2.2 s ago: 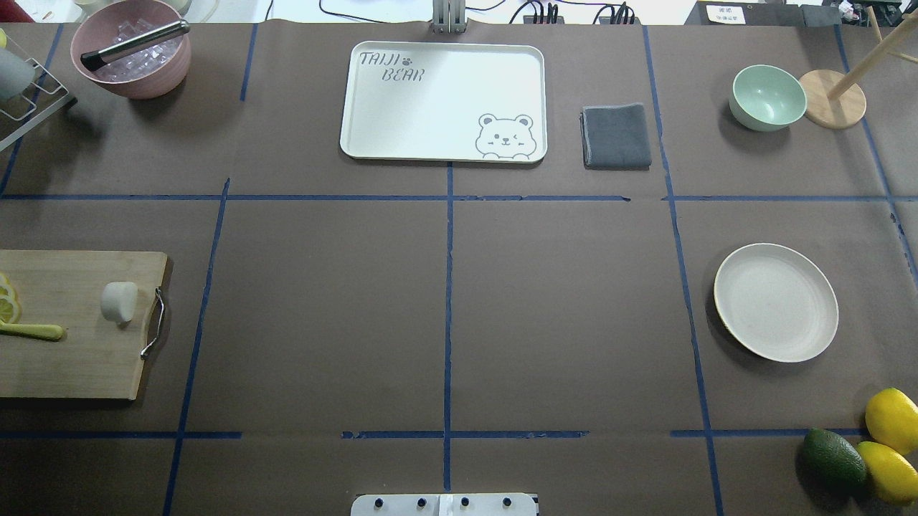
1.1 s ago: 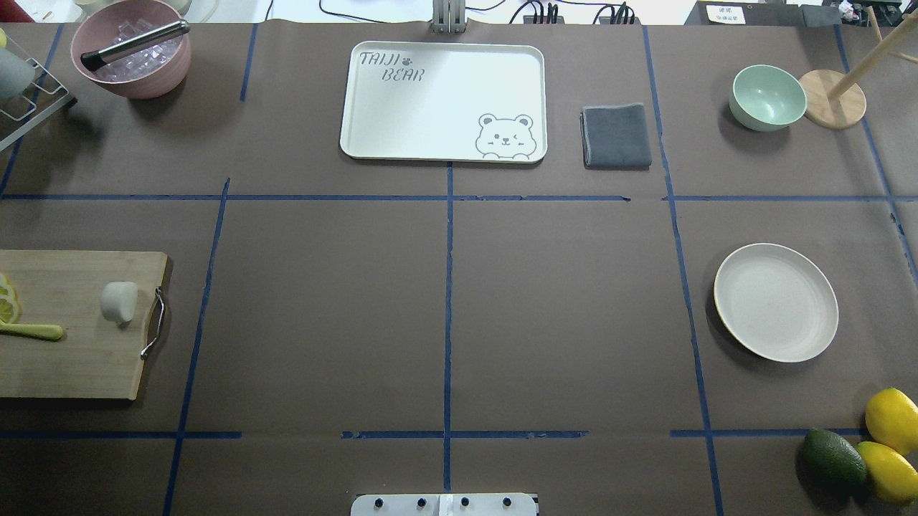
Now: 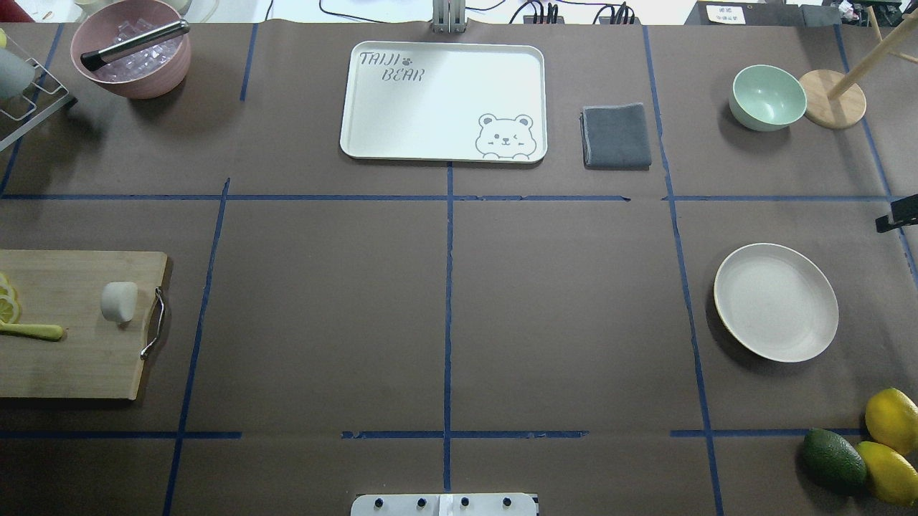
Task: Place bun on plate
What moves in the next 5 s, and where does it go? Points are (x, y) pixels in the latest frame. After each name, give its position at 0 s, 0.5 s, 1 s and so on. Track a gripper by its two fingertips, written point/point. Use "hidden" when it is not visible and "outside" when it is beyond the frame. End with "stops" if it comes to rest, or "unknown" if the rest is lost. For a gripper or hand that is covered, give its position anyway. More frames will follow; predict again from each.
round white plate: (776, 302) (776, 302) (776, 302) (776, 302) (773, 301) (761, 292) (721, 262) (608, 267) (496, 273) (449, 278) (449, 283)
robot's right gripper: (879, 228)/outside (819, 270)/(868, 280) (813, 301)/(863, 308) (816, 305)/(861, 311) (826, 307)/(836, 308) (824, 300)/(827, 301) (775, 260)/(778, 261) (610, 244)/(612, 245) (514, 281)/(516, 281) (507, 294)/(510, 295) (502, 292)/(516, 298)

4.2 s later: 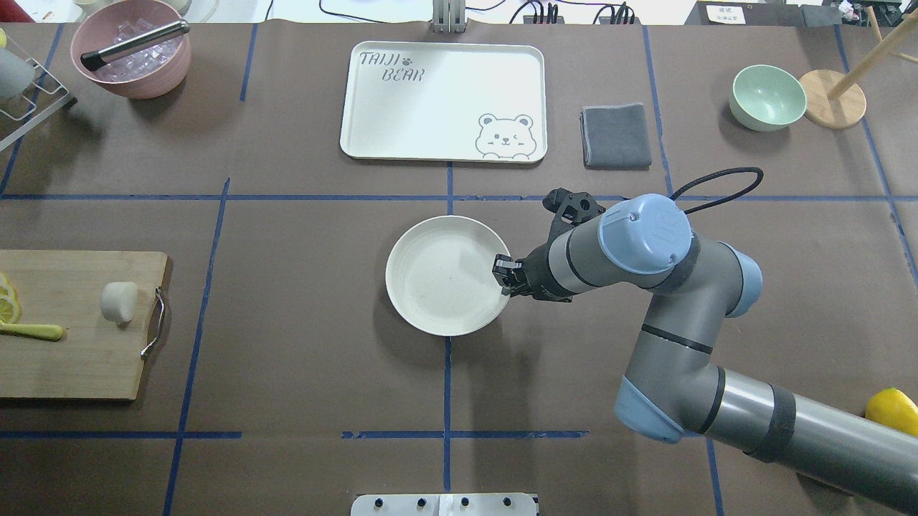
robot's left gripper: outside outside outside outside outside/(13, 208) (14, 255)/(77, 253) (65, 280)/(124, 276) (85, 291)/(140, 287) (101, 292)/(155, 290) (105, 299)/(157, 296) (102, 303)/(150, 301)
robot's right gripper: (507, 288)/(510, 289) (507, 297)/(510, 298) (498, 277)/(526, 288) (518, 234)/(570, 253) (566, 202)/(624, 211) (620, 173)/(679, 179) (683, 166)/(741, 168) (717, 167)/(776, 166) (721, 168)/(779, 167) stops

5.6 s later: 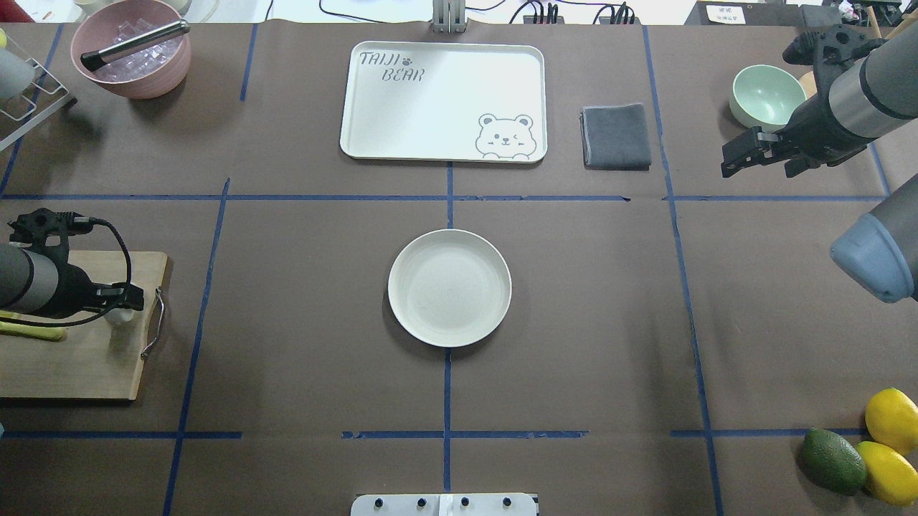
white bun: (119, 301) (117, 302) (126, 300) (161, 287) (261, 279) (380, 277) (429, 283) (439, 289) stops
robot's left gripper: (107, 304)/(145, 302) (113, 304)/(141, 303) (114, 306)/(132, 305) (138, 302)/(156, 301) (253, 266)/(272, 265) (378, 279)/(396, 277) (422, 286)/(439, 284) (435, 289)/(452, 288) (436, 294)/(458, 292) (421, 293)/(470, 290) (385, 259)/(441, 254)
robot's right gripper: (726, 172)/(784, 172) (726, 172)/(785, 172) (726, 173)/(785, 173) (736, 177)/(795, 177) (771, 177)/(830, 177) (798, 184)/(857, 182) (800, 183)/(860, 182) (801, 181)/(860, 180) (801, 181)/(860, 180) (801, 181)/(860, 180) (812, 179)/(871, 178)

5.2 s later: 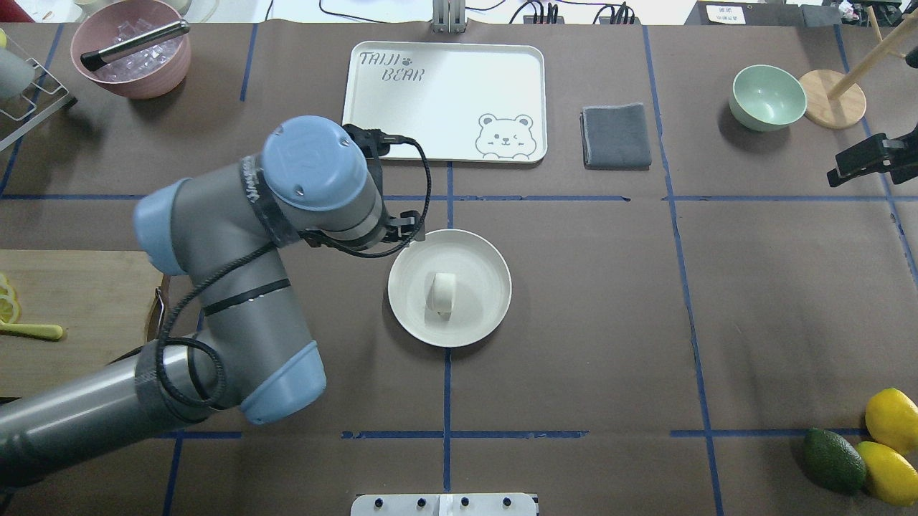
robot's left gripper: (344, 243)/(403, 240) (211, 194)/(273, 197) (31, 147)/(94, 157) outside outside outside outside outside outside stops
robot's right gripper: (835, 181)/(894, 178) outside outside outside stops

